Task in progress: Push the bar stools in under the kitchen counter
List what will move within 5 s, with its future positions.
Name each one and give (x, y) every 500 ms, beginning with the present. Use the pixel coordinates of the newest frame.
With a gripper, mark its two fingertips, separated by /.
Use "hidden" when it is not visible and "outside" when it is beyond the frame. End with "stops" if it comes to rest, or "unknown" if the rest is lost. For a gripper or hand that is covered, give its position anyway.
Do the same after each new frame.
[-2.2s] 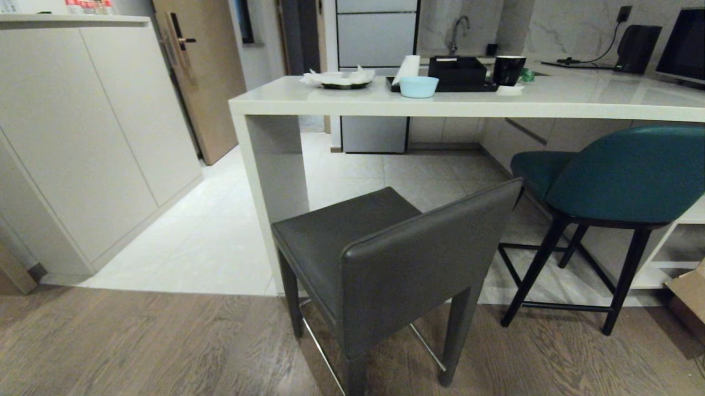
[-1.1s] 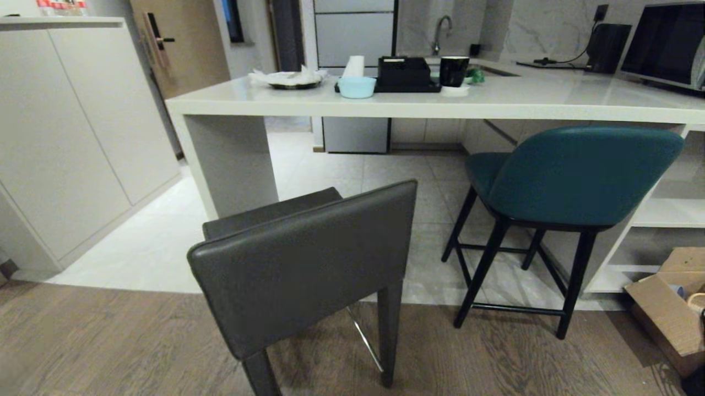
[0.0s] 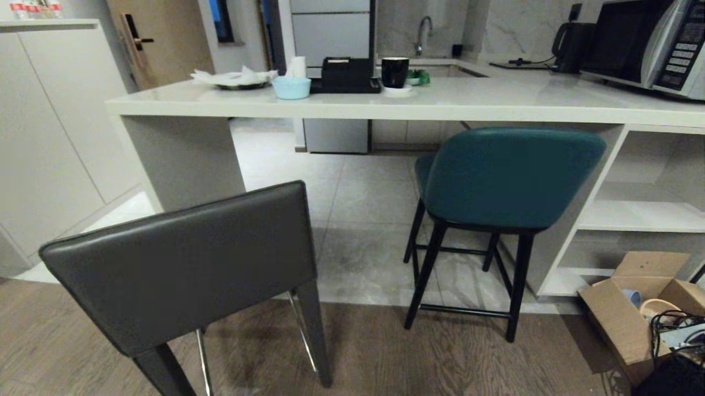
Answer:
teal bar stool: (500, 209) (467, 210) (434, 210) (401, 211) (374, 212) (375, 216) (379, 232) (385, 263) (393, 291) (401, 315) (401, 315)

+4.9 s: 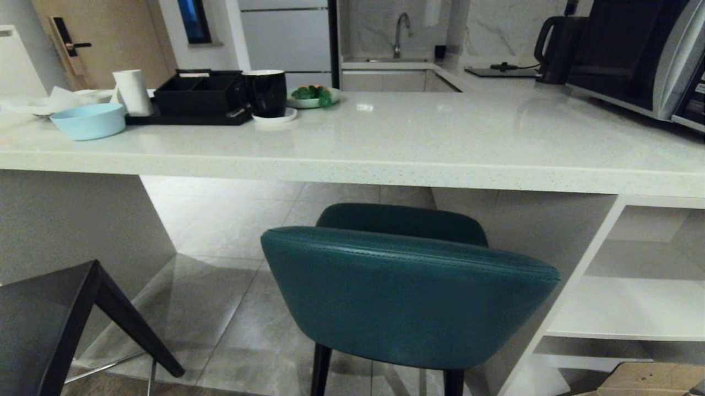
teal bar stool: (401, 315) (401, 315) (389, 315) (360, 315) (347, 314) (347, 314) (347, 314) (347, 314) (347, 314) (348, 320) (348, 326)

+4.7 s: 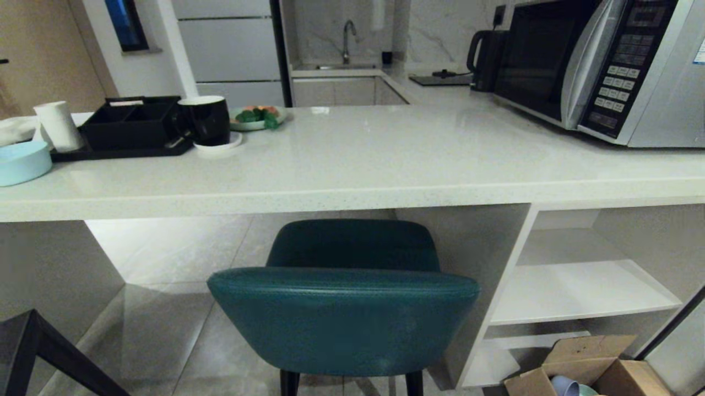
robot's left gripper: outside outside (12, 352)/(15, 353) (144, 310)/(146, 310) (207, 296)/(209, 297) (225, 261)/(226, 261) (234, 248)/(236, 248) (243, 243)/(244, 244) stops
robot's right gripper: outside outside outside (586, 341)/(587, 340) (504, 324)/(505, 324) (471, 296)/(472, 296) (454, 270)/(455, 269) (453, 261)/(454, 261) (468, 253)/(469, 253) (452, 239)/(452, 239) (440, 244)/(441, 244)

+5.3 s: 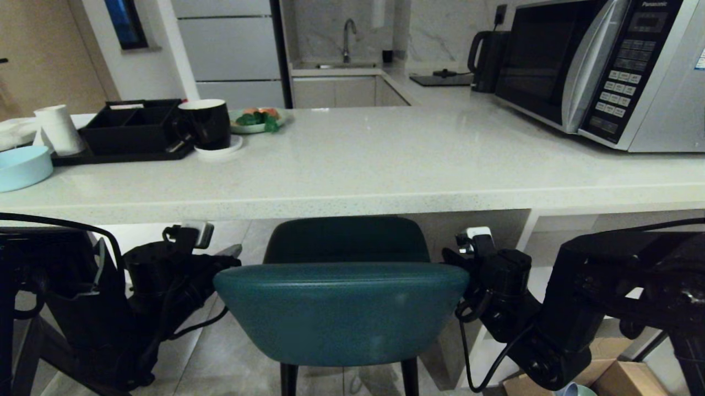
teal bar stool: (345, 317) (344, 320) (342, 325) (339, 330) (342, 326) (342, 325) (342, 324) (343, 326) (343, 329) (345, 330) (353, 332)
robot's left gripper: (245, 246)/(246, 246) (244, 251)/(245, 252) (244, 258)/(245, 258) (245, 251)/(246, 251) (246, 250)/(247, 251) (248, 250)/(249, 250) (249, 250)/(250, 251) (249, 251)/(251, 251) (244, 247)/(245, 247) (249, 248)/(250, 249) (267, 258)/(269, 258)
robot's right gripper: (441, 246)/(442, 246) (442, 248)/(443, 247) (440, 250)/(441, 250) (439, 253)/(440, 253) (438, 252)/(439, 252) (439, 252)/(440, 252) (441, 252)/(441, 252) (441, 253)/(442, 252) (488, 255)/(489, 255) (488, 290)/(489, 290) (466, 290)/(467, 290)

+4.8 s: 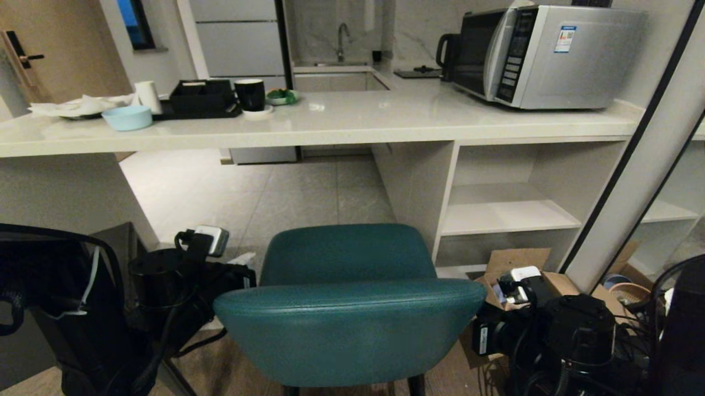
robot's left gripper: (258, 252)/(260, 252) (283, 272)/(284, 272) (298, 279)/(299, 279) (306, 276)/(308, 277) (302, 275)/(304, 276) (248, 249)/(250, 249) (194, 260)/(195, 260) (117, 254)/(119, 254) outside outside outside
robot's right gripper: (470, 293)/(471, 293) (465, 280)/(466, 280) (466, 272)/(467, 271) (470, 265)/(471, 265) (471, 267)/(471, 267) (493, 257)/(494, 257) (566, 261)/(567, 261) (704, 256)/outside outside outside outside

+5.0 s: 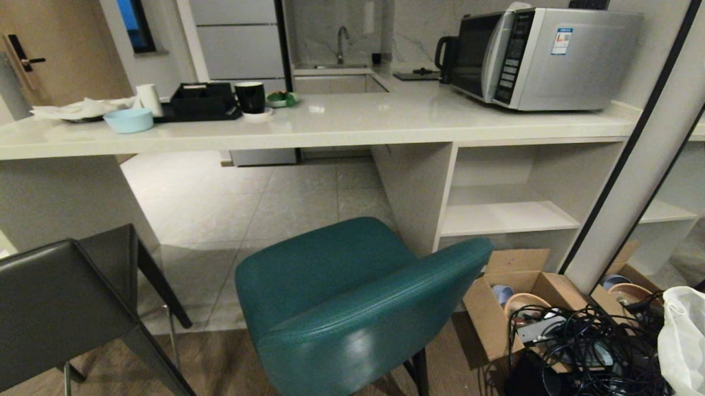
teal bar stool: (360, 328) (360, 328) (360, 328) (360, 328) (360, 328) (360, 328) (360, 328) (360, 328) (357, 320) (367, 315) (393, 314)

